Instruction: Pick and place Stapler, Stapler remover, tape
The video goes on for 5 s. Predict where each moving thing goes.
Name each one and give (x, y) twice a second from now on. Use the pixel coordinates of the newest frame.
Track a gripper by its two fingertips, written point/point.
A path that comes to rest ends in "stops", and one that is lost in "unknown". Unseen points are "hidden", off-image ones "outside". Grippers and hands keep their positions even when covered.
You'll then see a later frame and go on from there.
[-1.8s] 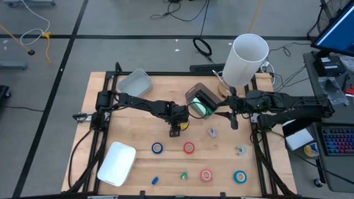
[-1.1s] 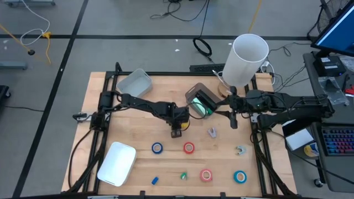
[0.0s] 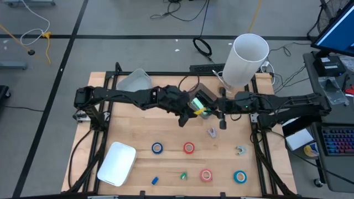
small yellow stapler: (200, 111) (201, 115) (200, 114) (199, 116) (197, 119) (196, 122) (195, 126) stops
robot's left gripper: (197, 114)/(197, 116) (198, 117)/(198, 120) (199, 115)/(199, 117) (199, 116)/(199, 118) (195, 125)/(195, 127) (194, 129)/(195, 131) (195, 126)/(195, 128) stops
robot's right gripper: (204, 111)/(204, 107) (202, 110)/(202, 109) (200, 112)/(200, 112) (208, 114)/(208, 113) (205, 122)/(204, 116) (200, 129)/(197, 121) (196, 132)/(193, 124) (195, 130)/(193, 125) (194, 129)/(193, 125) stops

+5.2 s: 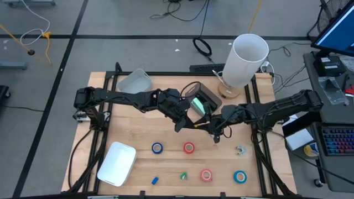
small yellow stapler: (195, 125) hidden hidden hidden hidden hidden hidden hidden (194, 98) stops
robot's left gripper: (195, 125)/(195, 127) (196, 119)/(197, 125) (182, 117)/(186, 123) (180, 114)/(185, 120) (180, 113)/(185, 120) (180, 114)/(185, 121) (180, 115)/(185, 122) (180, 118)/(185, 125) (172, 141)/(176, 149) (153, 175)/(160, 181) (151, 178)/(159, 182)
robot's right gripper: (194, 127)/(193, 125) (195, 125)/(195, 123) (200, 105)/(200, 104) (201, 101)/(201, 99) (195, 97)/(195, 95) (193, 97)/(193, 95) (193, 98)/(193, 95) (194, 98)/(195, 94) (208, 111)/(209, 107) (211, 118)/(211, 114) (211, 118)/(211, 114)

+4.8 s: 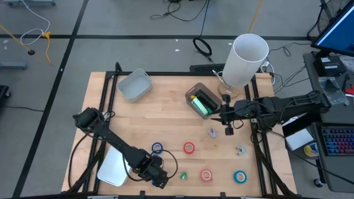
small blue stapler: (155, 181) hidden hidden hidden (174, 161) (187, 146) (189, 143) (192, 140) (193, 138) (192, 135) (192, 126)
robot's left gripper: (150, 179)/(159, 184) (149, 181)/(157, 186) (152, 182)/(156, 185) (156, 180)/(158, 182) (174, 163)/(176, 165) (188, 148)/(190, 150) (194, 142)/(195, 144) (195, 141)/(196, 144) (195, 140)/(196, 143) (194, 140)/(196, 143) (190, 144)/(195, 152)
robot's right gripper: (211, 118)/(211, 114) (211, 118)/(211, 114) (211, 118)/(210, 114) (211, 118)/(210, 114) (210, 130)/(208, 126) (199, 140)/(196, 133) (194, 142)/(190, 133) (193, 140)/(190, 134) (192, 138)/(191, 136) (192, 137)/(191, 135) (189, 125)/(189, 123)

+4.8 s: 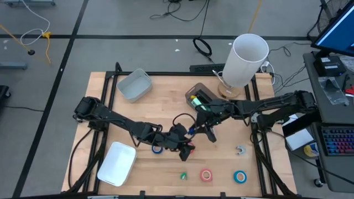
small blue stapler: (191, 131) (192, 119) (193, 107) hidden hidden hidden hidden hidden hidden hidden hidden
robot's left gripper: (192, 141)/(196, 147) (181, 141)/(187, 150) (180, 138)/(187, 146) (180, 138)/(187, 146) (180, 138)/(187, 147) (179, 149)/(184, 159) (180, 175)/(188, 180) (180, 175)/(190, 178) (177, 175)/(188, 177) (177, 173)/(183, 174) (178, 172)/(182, 173)
robot's right gripper: (190, 133)/(190, 131) (193, 102)/(194, 100) (193, 94)/(194, 92) (194, 93)/(196, 90) (192, 97)/(194, 92) (202, 116)/(202, 111) (210, 125)/(209, 119) (212, 127)/(210, 121) stops

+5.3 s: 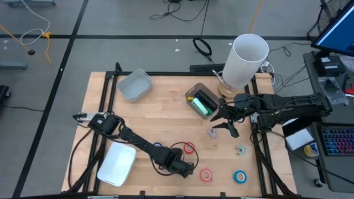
small green stapler: hidden hidden hidden hidden hidden hidden hidden hidden (195, 148) (198, 141) (199, 140)
robot's left gripper: (177, 168)/(181, 169) (175, 165)/(178, 166) (174, 166)/(178, 166) (174, 165)/(180, 166) (173, 164)/(183, 166) (171, 167)/(179, 170) (171, 170)/(176, 172) (177, 167)/(179, 168) (196, 146)/(198, 148) (198, 142)/(199, 144) (199, 140)/(201, 142)
robot's right gripper: (212, 127)/(211, 122) (212, 127)/(211, 122) (212, 127)/(211, 122) (212, 127)/(211, 122) (211, 127)/(210, 121) (211, 126)/(210, 121) (211, 125)/(209, 120) (211, 126)/(210, 120) (209, 140)/(205, 134) (205, 143)/(199, 134) (200, 143)/(196, 136)

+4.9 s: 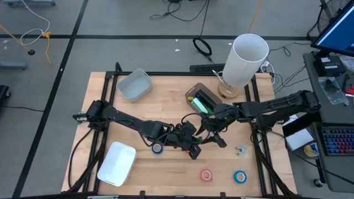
small green stapler: (199, 140) (199, 140) (199, 140) (197, 135) (196, 107) (195, 101) (194, 99) stops
robot's left gripper: (199, 140)/(201, 142) (199, 140)/(200, 143) (199, 141)/(200, 144) (194, 142)/(199, 148) (174, 140)/(180, 146) (170, 138)/(176, 144) (171, 138)/(176, 144) (171, 141)/(176, 146) (174, 145)/(179, 151) (175, 146)/(181, 152) (177, 147)/(183, 152)
robot's right gripper: (201, 144)/(196, 136) (199, 142)/(197, 138) (199, 141)/(198, 139) (198, 138)/(197, 137) (197, 106)/(197, 105) (194, 96)/(195, 94) (195, 97)/(196, 94) (192, 102)/(194, 98) (210, 127)/(210, 123) (246, 138)/(247, 135) (244, 136)/(245, 132)

